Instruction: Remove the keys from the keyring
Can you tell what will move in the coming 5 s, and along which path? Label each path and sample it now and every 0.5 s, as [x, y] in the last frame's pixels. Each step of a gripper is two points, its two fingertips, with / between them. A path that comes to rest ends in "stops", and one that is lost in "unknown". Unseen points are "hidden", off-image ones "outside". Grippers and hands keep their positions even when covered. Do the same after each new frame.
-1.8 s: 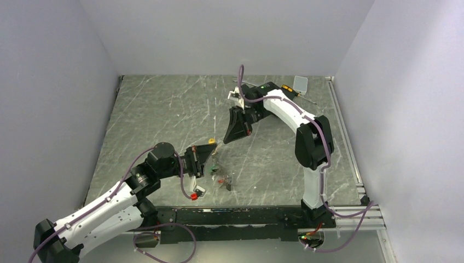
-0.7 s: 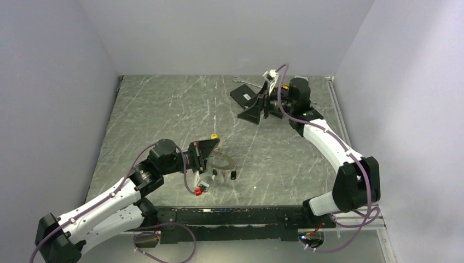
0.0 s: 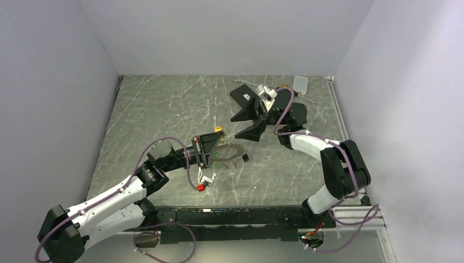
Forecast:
large metal keyring with coloured key tags: [228, 153] [224, 154] [222, 154] [223, 154] [227, 150] [233, 134] [240, 119] [261, 110] [267, 106] [266, 98] [250, 111]
key with yellow tag: [219, 130] [217, 130] [217, 130] [216, 129] [219, 127] [228, 125] [228, 117] hidden [246, 108] [245, 97] [234, 107]
robot's left gripper: [223, 133]/[223, 133] [222, 133]/[222, 133] [222, 132]/[222, 132] [221, 131]/[221, 131] [219, 132]/[219, 132] [218, 150]/[217, 150] [210, 106]/[212, 117] [196, 112]/[205, 123] [200, 113]/[205, 122] [199, 112]/[204, 121] [203, 107]/[205, 114]
robot's right gripper: [234, 136]/[230, 120] [228, 149]/[220, 132] [224, 151]/[217, 139] [220, 147]/[218, 144] [220, 138]/[220, 137] [229, 117]/[229, 117] [232, 100]/[232, 100] [247, 101]/[247, 100] [253, 102]/[253, 102] [250, 94]/[250, 93] [239, 99]/[240, 98]

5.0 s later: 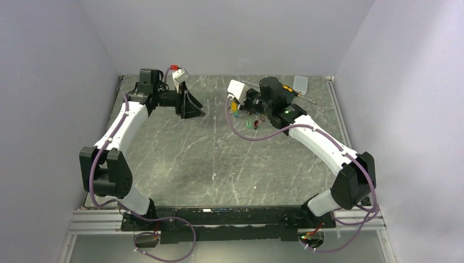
large metal keyring with coloured key tags: [250, 110] [245, 116] [242, 118] [242, 118] [243, 118] [243, 117] [244, 116] stops
key with yellow tag: [234, 107] [227, 112] [223, 118] [221, 119] [221, 118] [222, 117] [226, 117] [231, 112] [231, 108] stops
robot's left gripper: [202, 107]/[205, 114] [216, 110]/[218, 118] [222, 113]/[225, 119] [224, 113]/[225, 114] [224, 111]/[225, 113] [225, 110]/[225, 110] [229, 112]/[229, 112] [231, 110]/[232, 112] [230, 107]/[232, 110] stops
robot's right gripper: [239, 99]/[240, 98] [232, 106]/[233, 106] [231, 110]/[231, 109] [231, 110]/[231, 109] [231, 109]/[232, 108] [233, 104]/[234, 104] [233, 105]/[233, 104] [233, 102]/[233, 101] stops

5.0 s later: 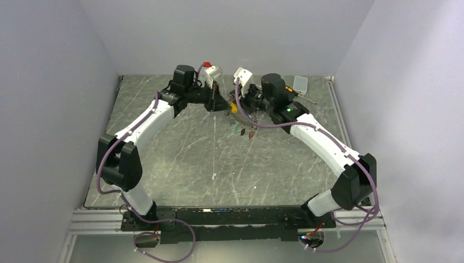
large metal keyring with coloured key tags: [244, 113] [242, 116] [242, 118] [242, 118] [241, 120] [239, 121] [229, 114] [230, 124] [231, 133] stops
key with yellow tag: [233, 108] [234, 110] [236, 112] [234, 114] [229, 114] [224, 110] [220, 109] [223, 114] [226, 120] [227, 123] [225, 125]
robot's left gripper: [231, 108]/[231, 108] [229, 108]/[229, 108] [234, 112]/[234, 112] [235, 110]/[236, 111] [234, 109]/[234, 109] [228, 107]/[228, 107] [226, 105]/[226, 105] [229, 112]/[229, 112] [232, 119]/[232, 119] stops
robot's right gripper: [234, 100]/[234, 100] [236, 105]/[237, 105] [235, 104]/[236, 103] [234, 103]/[235, 103] [237, 103]/[237, 103] [236, 111]/[237, 110] [239, 120]/[241, 115] [238, 120]/[239, 112] [237, 124]/[237, 116] [236, 123]/[235, 122] [236, 122]/[236, 122]

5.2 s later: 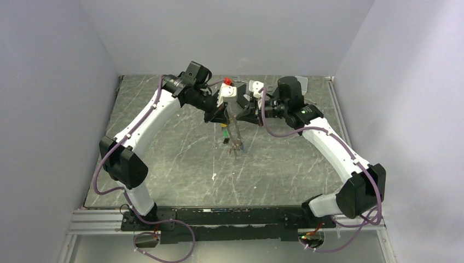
large metal keyring with coloured key tags: [233, 132] [236, 132] [233, 126] [230, 128] [227, 137] [224, 146] [232, 149] [232, 152] [227, 151] [231, 150] [231, 149]
robot's left gripper: [230, 123]/[230, 123] [230, 122]/[230, 122] [230, 117]/[230, 117] [229, 114]/[229, 114] [225, 120]/[225, 120] [222, 134]/[222, 134] [230, 131]/[230, 131] [232, 134]/[232, 134] [230, 133]/[230, 133] [227, 135]/[227, 135] [227, 136]/[227, 136]
robot's right gripper: [236, 117]/[236, 117] [236, 113]/[236, 113] [235, 114]/[235, 114] [234, 115]/[234, 114] [234, 124]/[236, 118] [239, 126]/[240, 119] [237, 134]/[237, 126] [233, 140]/[232, 133] [233, 136]/[233, 136] stops

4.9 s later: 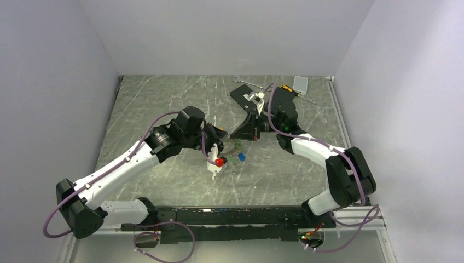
large metal keyring with coloured key tags: [231, 148] [231, 150] [229, 162] [229, 167] [230, 171] [228, 171] [226, 163] [233, 152] [241, 141] [242, 144] [246, 145]
key with yellow tag: [221, 130] [223, 131] [223, 140] [224, 143] [225, 145] [223, 145] [220, 145] hidden hidden [172, 127] [161, 137]
robot's left gripper: [226, 135]/[226, 135] [228, 137]/[228, 137] [226, 146]/[226, 146] [227, 151]/[227, 151] [227, 153]/[227, 153] [225, 151]/[225, 151] [223, 152]/[223, 152] [222, 150]/[222, 150] [210, 124]/[210, 124] [175, 126]/[175, 126] [163, 134]/[163, 134]
robot's right gripper: [230, 135]/[230, 135] [232, 130]/[232, 123] [235, 144]/[233, 135] [230, 159]/[227, 150] [229, 160]/[226, 154] [227, 155]/[227, 155] [227, 146]/[227, 146] [230, 141]/[230, 141] [244, 123]/[244, 123] [247, 123]/[247, 123] [249, 126]/[249, 126]

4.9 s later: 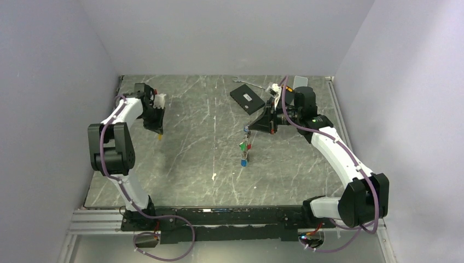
large metal keyring with coloured key tags: [246, 145] [245, 144] [242, 143] [240, 133] [233, 134] [229, 129] [209, 105] [216, 124] [222, 132] [225, 143] [225, 143]
robot's left gripper: [162, 133]/[162, 133] [165, 136]/[166, 136] [166, 133]/[171, 133] [188, 114]/[199, 121] [221, 124]/[228, 132] [225, 125]/[225, 125] [203, 99]/[203, 99] [215, 118]/[215, 118] [227, 132]/[227, 132] [229, 147]/[232, 160] [207, 121]/[217, 131]
robot's right gripper: [249, 126]/[249, 126] [249, 126]/[249, 126] [248, 124]/[248, 124] [245, 114]/[245, 114] [236, 116]/[236, 116] [234, 116]/[235, 115] [247, 106]/[257, 101] [252, 104]/[262, 98] stops

